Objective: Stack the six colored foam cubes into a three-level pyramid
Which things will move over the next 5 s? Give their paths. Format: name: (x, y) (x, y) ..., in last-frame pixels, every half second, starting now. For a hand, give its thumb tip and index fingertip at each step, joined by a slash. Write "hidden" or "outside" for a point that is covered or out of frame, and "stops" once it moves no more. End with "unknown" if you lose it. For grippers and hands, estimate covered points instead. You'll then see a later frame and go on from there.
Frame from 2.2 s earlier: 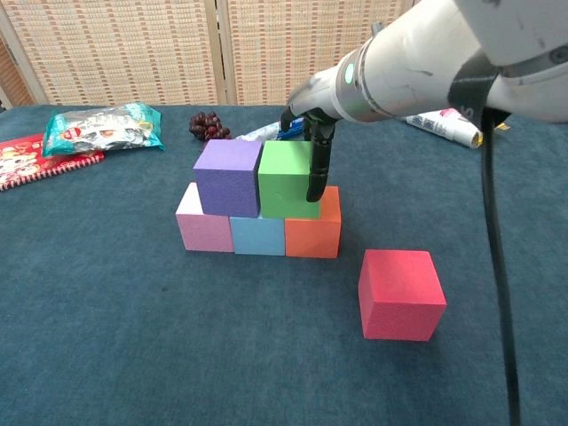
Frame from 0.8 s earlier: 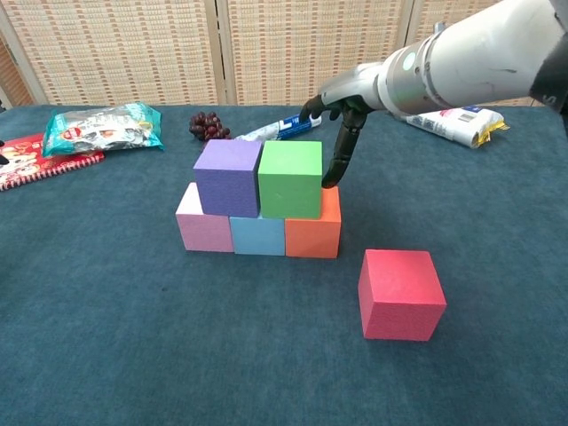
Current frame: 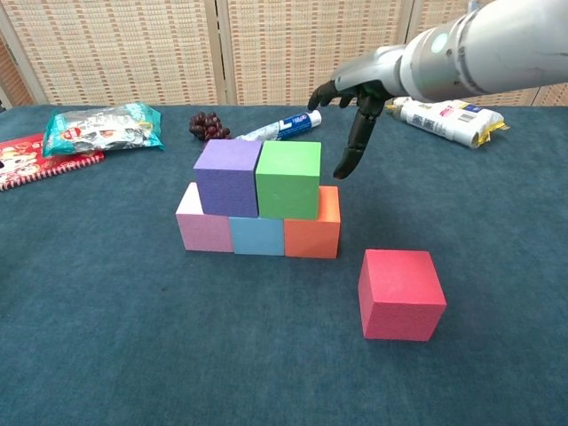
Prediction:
red foam cube: (400, 294) (400, 294) (400, 294) (400, 294) (408, 263) (369, 173) (298, 87) (257, 110) (259, 118) (259, 123) (257, 126)
right robot hand: (337, 176)/(311, 108) (418, 228)/(366, 139) (441, 299)/(385, 206) (425, 324)/(381, 243) (430, 296)/(394, 218) (392, 197)/(364, 126) (317, 101)/(301, 41) (270, 123)/(262, 72) (271, 132)/(263, 82) (271, 138)/(263, 86) (269, 142)/(261, 89)

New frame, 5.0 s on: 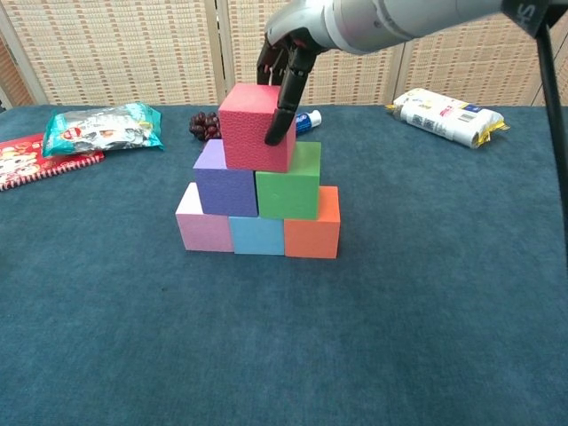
left robot hand: outside outside outside (8, 236)/(24, 161) (49, 234)/(91, 157) (91, 251)/(139, 173) (119, 259)/(169, 182) (140, 260)/(190, 184) (148, 262)/(198, 187) (153, 262)/(201, 187) (157, 262)/(204, 188)
right robot hand: (269, 142)/(261, 89) (270, 145)/(259, 89) (272, 147)/(254, 82) (286, 135)/(265, 61) (343, 129)/(326, 61) (351, 162)/(338, 100) (333, 174)/(325, 113) (328, 175)/(320, 114) (320, 178)/(314, 117) stops

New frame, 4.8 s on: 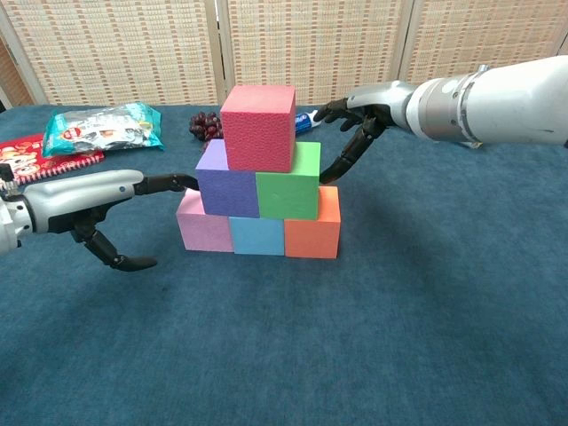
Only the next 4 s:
left robot hand: (156, 262)/(203, 187) (158, 263)/(205, 188) (151, 263)/(200, 187) (119, 277)/(166, 203) (118, 288)/(163, 217) (141, 289)/(182, 219) (144, 288)/(185, 218) (125, 279)/(167, 210) (50, 236)/(86, 162)
right robot hand: (321, 181)/(315, 120) (321, 181)/(314, 120) (332, 180)/(324, 120) (364, 199)/(347, 136) (363, 214)/(346, 150) (342, 217)/(329, 153) (342, 218)/(328, 154) (360, 214)/(345, 148) (429, 181)/(410, 105)

